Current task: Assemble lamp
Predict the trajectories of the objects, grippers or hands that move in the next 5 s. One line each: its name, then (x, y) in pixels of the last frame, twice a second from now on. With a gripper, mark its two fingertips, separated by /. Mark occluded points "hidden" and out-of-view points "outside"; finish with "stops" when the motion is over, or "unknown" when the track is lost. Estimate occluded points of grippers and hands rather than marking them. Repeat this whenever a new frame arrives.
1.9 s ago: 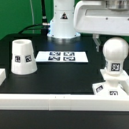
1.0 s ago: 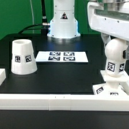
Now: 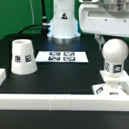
gripper: (107, 50)/outside (105, 52)/outside (102, 54)/outside (103, 56)/(123, 49) (111, 58)/(119, 49) (120, 59)/(116, 49) (122, 59)/(112, 50) (120, 59)/(112, 50) (114, 59)/(117, 51) (109, 57)/(122, 51) (107, 56)/(127, 52)

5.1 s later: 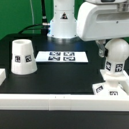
gripper: (107, 56)/(128, 53) (105, 54)/outside (106, 53)/outside (110, 52)/(128, 58) (108, 52)/outside (104, 53)/outside (101, 55)/outside (106, 56)/outside (108, 58)/(125, 50) (119, 59)/(121, 50) (124, 59)/(114, 50)

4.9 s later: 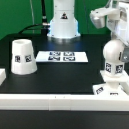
white lamp bulb: (116, 58) (116, 58) (115, 58) (114, 57) (114, 56) (108, 55) (101, 54) stops
white lamp base: (112, 87) (112, 87) (112, 87) (110, 87) (108, 85) (102, 83) (98, 83) stops
gripper: (124, 59)/(116, 50) (122, 59)/(111, 51) (120, 59)/(112, 51) (112, 59)/(118, 51) (108, 56)/(121, 50) (104, 55)/(123, 50) (102, 55)/(125, 50) (93, 37)/(115, 33) (88, 35)/(110, 31) (59, 34)/(80, 30) (52, 37)/(73, 33)

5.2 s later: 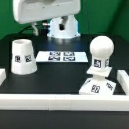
white lamp shade: (24, 57) (24, 57) (24, 57) (24, 57) (23, 58) (26, 57) (35, 54) (51, 46) (54, 39) (69, 23) (87, 22)
gripper: (42, 35)/(62, 31) (29, 34)/(49, 29) (25, 37)/(44, 32) (22, 47)/(42, 42) (25, 48)/(39, 44) (31, 46)/(33, 45) (43, 42)/(45, 42) (61, 30)/(62, 30) (60, 29)/(62, 29) (77, 5)/(79, 4) outside

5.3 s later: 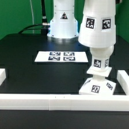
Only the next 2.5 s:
white lamp shade: (98, 22) (103, 24) (105, 36) (102, 45) (100, 50) (100, 57)
gripper: (112, 4)/(114, 4) (115, 7)/(117, 7) (118, 19)/(120, 19) (114, 30)/(116, 29) (111, 33)/(116, 32) (101, 33)/(125, 28)

